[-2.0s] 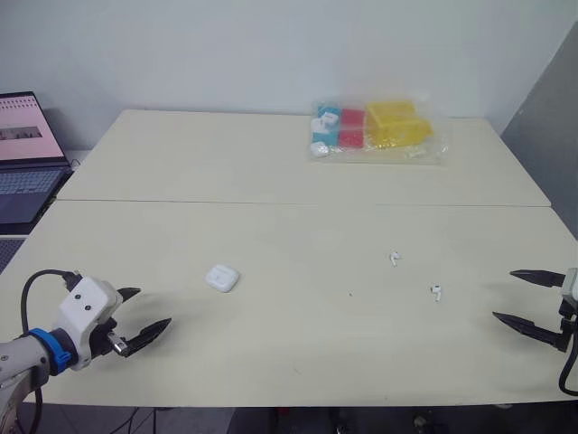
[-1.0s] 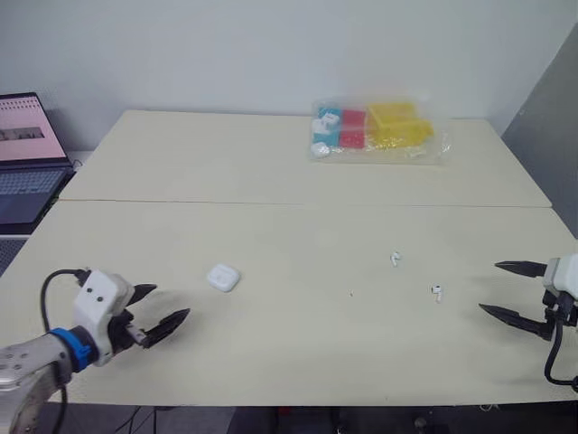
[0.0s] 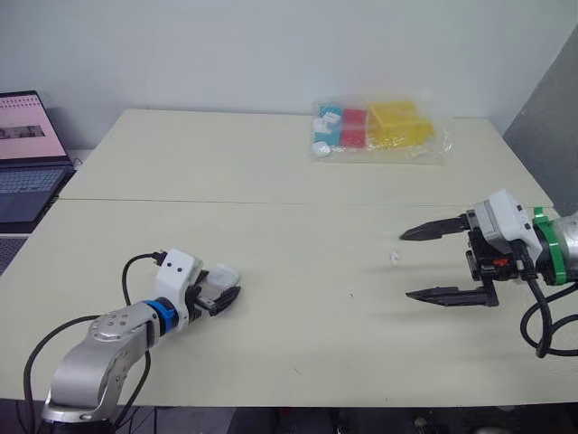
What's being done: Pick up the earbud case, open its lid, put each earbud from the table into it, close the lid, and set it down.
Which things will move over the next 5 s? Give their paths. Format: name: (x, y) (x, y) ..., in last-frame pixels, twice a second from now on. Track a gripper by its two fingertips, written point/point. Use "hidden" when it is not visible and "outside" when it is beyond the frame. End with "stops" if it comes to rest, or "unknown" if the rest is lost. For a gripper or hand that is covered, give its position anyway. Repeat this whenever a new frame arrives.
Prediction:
white earbud case: (222, 278) (221, 277) (251, 276) (312, 268) (332, 263) (332, 265) (333, 263) (342, 264) (363, 265) (353, 271) (351, 274)
left gripper: (210, 271)/(240, 287) (210, 268)/(238, 281) (244, 264)/(265, 284) (312, 251)/(320, 286) (334, 243)/(338, 284) (334, 246)/(342, 286) (330, 244)/(340, 285) (321, 248)/(332, 294) (333, 254)/(349, 292) (342, 254)/(355, 292) (346, 262)/(356, 287)
right gripper: (399, 238)/(406, 294) (395, 239)/(402, 295) (394, 243)/(393, 290) (373, 252)/(358, 282) (342, 262)/(325, 277) (343, 269)/(331, 278) (344, 266)/(333, 276) (353, 263)/(345, 275) (371, 255)/(368, 274) (361, 260)/(360, 280) (358, 264)/(357, 284)

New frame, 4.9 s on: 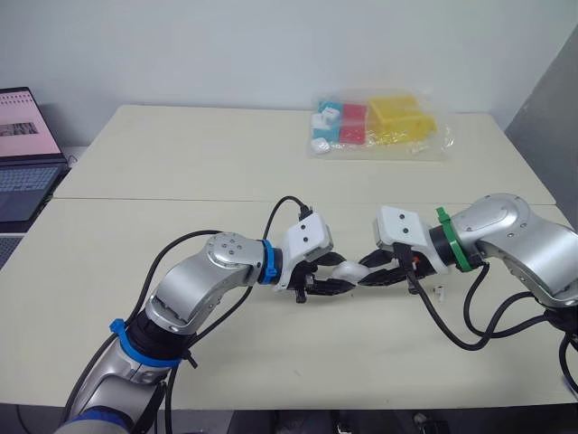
white earbud case: (350, 273) (353, 278) (336, 275) (337, 256) (338, 250) (337, 248) (337, 247) (337, 247) (338, 249) (338, 252) (338, 255)
white earbud: (437, 292) (437, 292) (437, 292) (437, 292) (437, 292) (437, 292) (437, 292) (437, 292) (437, 292) (438, 292) (447, 310)
left gripper: (347, 260)/(356, 287) (345, 267)/(355, 289) (329, 266)/(340, 285) (330, 251)/(343, 267) (331, 247)/(344, 263) (330, 247)/(343, 262) (329, 247)/(342, 262) (329, 247)/(342, 263) (330, 248)/(343, 265) (330, 251)/(343, 268) (330, 255)/(342, 271)
right gripper: (358, 263)/(357, 283) (358, 266)/(359, 289) (385, 239)/(388, 281) (359, 211)/(356, 263) (373, 210)/(364, 258) (401, 215)/(386, 256) (426, 226)/(406, 257) (439, 262)/(416, 274) (443, 285)/(422, 285) (439, 288)/(425, 290) (443, 305)/(439, 315)

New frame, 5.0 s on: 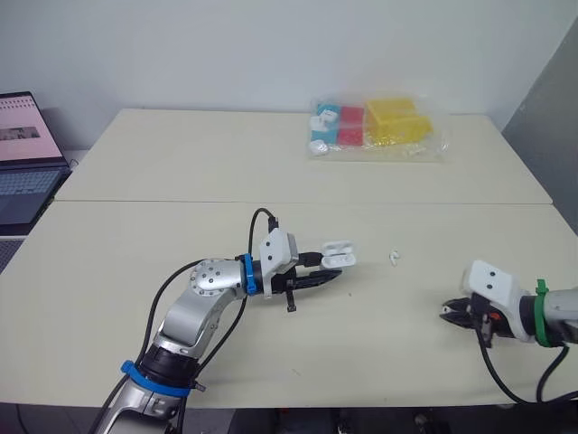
white earbud: (447, 310) (466, 314) (461, 313) (461, 305) (463, 303) (469, 307) (472, 309) (471, 309) (471, 309) (470, 309) (455, 301)
right gripper: (443, 305)/(439, 315) (460, 309)/(462, 321) (454, 306)/(459, 321) (459, 290)/(467, 318) (461, 286)/(473, 321) (461, 299)/(474, 333) (461, 295)/(473, 330) (459, 285)/(475, 319) (459, 293)/(482, 323) (462, 299)/(478, 317) (452, 295)/(457, 305)

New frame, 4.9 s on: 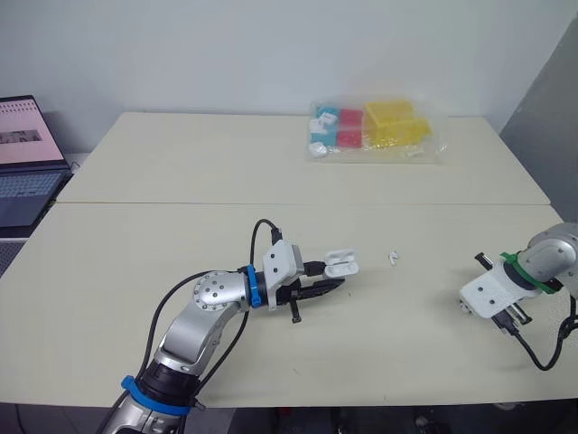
white earbud case: (340, 263) (342, 244) (341, 231) (340, 224) (340, 220) (341, 219) (343, 221) (343, 222) (337, 221) (335, 228) (334, 234)
white earbud: (466, 307) (410, 273) (366, 232) (352, 204) (357, 201) (360, 207) (356, 213) (353, 219) (347, 220) (344, 228) (343, 235)
left gripper: (332, 263)/(345, 279) (334, 245)/(348, 259) (334, 232)/(348, 245) (333, 226)/(348, 238) (333, 222)/(349, 234) (334, 221)/(350, 233) (335, 224)/(351, 237) (335, 224)/(350, 238) (329, 223)/(344, 236) (327, 229)/(342, 243) (327, 234)/(340, 250)
right gripper: (463, 302)/(470, 311) (407, 267)/(404, 279) (365, 225)/(357, 238) (353, 198)/(342, 209) (358, 196)/(346, 205) (362, 203)/(350, 210) (359, 209)/(347, 218) (361, 213)/(345, 233) (385, 216)/(364, 241) (396, 230)/(379, 249) (399, 244)/(386, 254)

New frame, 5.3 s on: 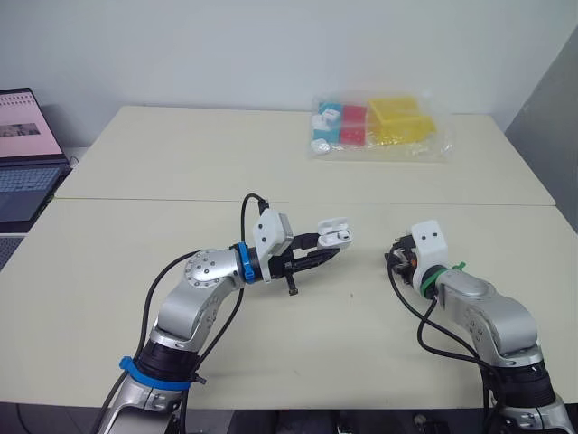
white earbud case: (334, 234) (334, 239) (335, 243) (335, 248) (336, 250) (340, 249) (340, 250) (341, 247) (344, 235) (347, 222) (347, 220)
white earbud: (343, 235) (344, 240) (344, 244) (344, 249) (345, 251) (349, 250) (350, 251) (351, 248) (352, 242) hidden hidden
white earbud: (396, 257) (419, 276) (442, 296) (465, 316) (468, 317) (468, 317) (467, 316) (452, 302) (398, 258) (345, 213) (340, 209)
left gripper: (327, 234)/(340, 250) (327, 239)/(340, 254) (328, 243)/(340, 259) (328, 248)/(340, 263) (329, 250)/(341, 266) (331, 250)/(345, 265) (333, 251)/(346, 267) (334, 248)/(348, 263) (337, 236)/(351, 250) (339, 224)/(355, 237) (340, 222)/(355, 234)
right gripper: (397, 249)/(385, 255) (417, 269)/(411, 280) (437, 290)/(437, 305) (456, 311)/(463, 330) (459, 285)/(470, 322) (461, 298)/(471, 333) (461, 303)/(467, 326) (446, 295)/(449, 307) (393, 251)/(391, 264) (345, 207)/(336, 218) (342, 203)/(332, 212)

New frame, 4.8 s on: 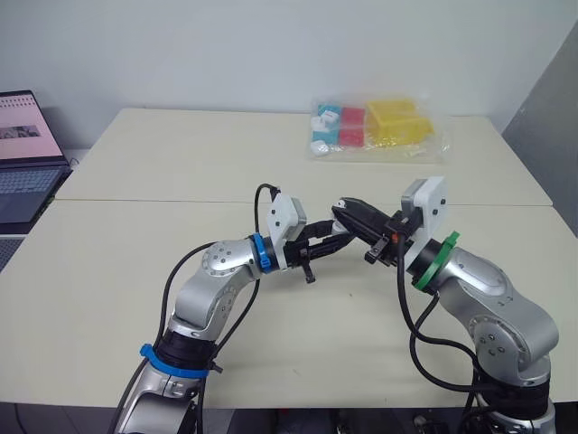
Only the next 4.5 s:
white earbud case: (348, 220) (346, 220) (344, 220) (344, 223) (352, 237) (358, 249) stops
white earbud: (340, 205) (340, 214) (337, 218) (337, 224) (345, 239) (350, 248) hidden hidden hidden hidden
left gripper: (340, 222)/(356, 234) (339, 222)/(354, 235) (337, 222)/(353, 235) (337, 224)/(353, 237) (344, 236)/(359, 252) (349, 245)/(363, 264) (350, 246)/(363, 265) (350, 244)/(363, 263) stops
right gripper: (341, 199)/(331, 208) (343, 208)/(332, 218) (341, 211)/(328, 223) (346, 209)/(326, 229) (370, 193)/(360, 203) (372, 206)/(368, 211) (361, 245)/(358, 250) (359, 240)/(356, 246) (355, 227)/(352, 231) (354, 238)/(351, 242)

